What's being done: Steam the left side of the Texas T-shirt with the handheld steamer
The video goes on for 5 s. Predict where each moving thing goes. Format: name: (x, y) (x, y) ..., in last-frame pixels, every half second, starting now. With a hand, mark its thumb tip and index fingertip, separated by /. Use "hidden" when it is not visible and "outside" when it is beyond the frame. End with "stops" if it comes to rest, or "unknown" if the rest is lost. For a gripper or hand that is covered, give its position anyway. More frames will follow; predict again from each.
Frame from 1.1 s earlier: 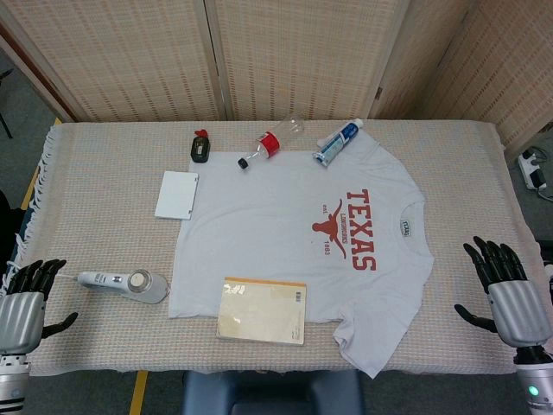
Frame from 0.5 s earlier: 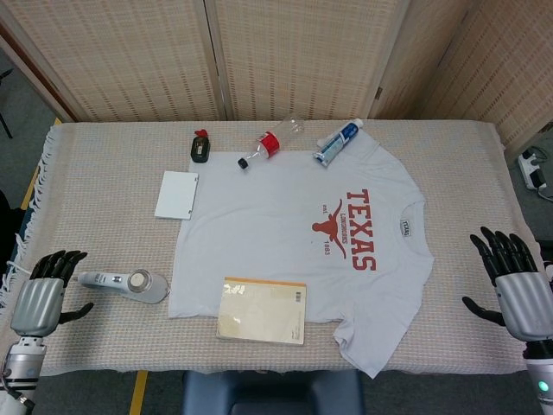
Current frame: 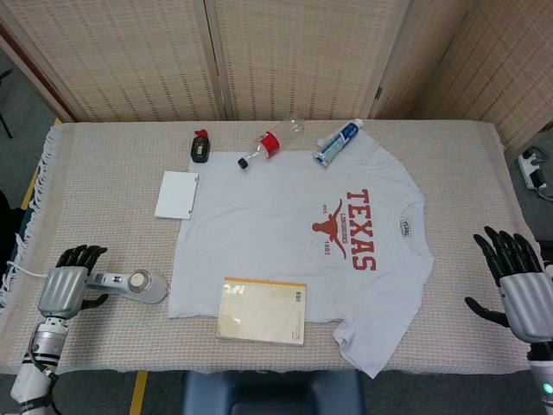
white handheld steamer: (127, 285) (127, 285) (130, 283) (142, 279) (130, 260) (185, 253) (217, 247) (212, 242) (172, 242) (176, 243) (238, 252)
left robot hand: (108, 295)/(107, 249) (108, 287)/(111, 253) (122, 281)/(124, 265) (134, 277)/(136, 262) (118, 262)/(120, 247) (173, 252)/(180, 237) (206, 245)/(212, 230) (204, 243)/(208, 227) (164, 246)/(167, 229) (166, 246)/(171, 229) (228, 252)/(233, 235)
right robot hand: (466, 299)/(474, 235) (463, 301)/(472, 238) (459, 305)/(466, 243) (437, 322)/(432, 263) (391, 305)/(374, 279) (372, 312)/(352, 287) (369, 314)/(349, 289) (370, 315)/(350, 289) (370, 315)/(349, 289) (373, 314)/(352, 289) (374, 317)/(353, 291)

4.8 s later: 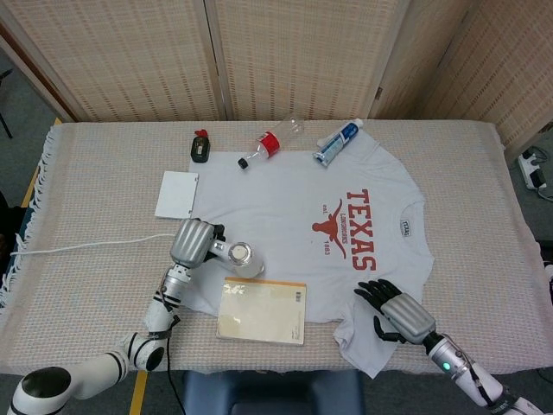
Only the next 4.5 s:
white handheld steamer: (229, 255) (251, 247) (212, 227) (191, 234) (185, 255) (167, 278) (146, 287) (134, 254) (132, 247) (132, 247)
left robot hand: (217, 254)/(223, 238) (244, 248)/(248, 232) (206, 231)/(207, 214) (183, 236)/(188, 219) (176, 255)/(182, 239) (157, 279)/(163, 263) (136, 290)/(142, 273) (128, 259)/(130, 241) (126, 253)/(113, 207) (108, 262)/(86, 211)
right robot hand: (376, 316)/(354, 290) (372, 317)/(351, 292) (373, 314)/(352, 289) (372, 315)/(350, 289) (373, 316)/(351, 290) (375, 317)/(352, 290) (380, 316)/(358, 288) (395, 311)/(372, 281) (402, 306)/(380, 274) (414, 299)/(398, 263)

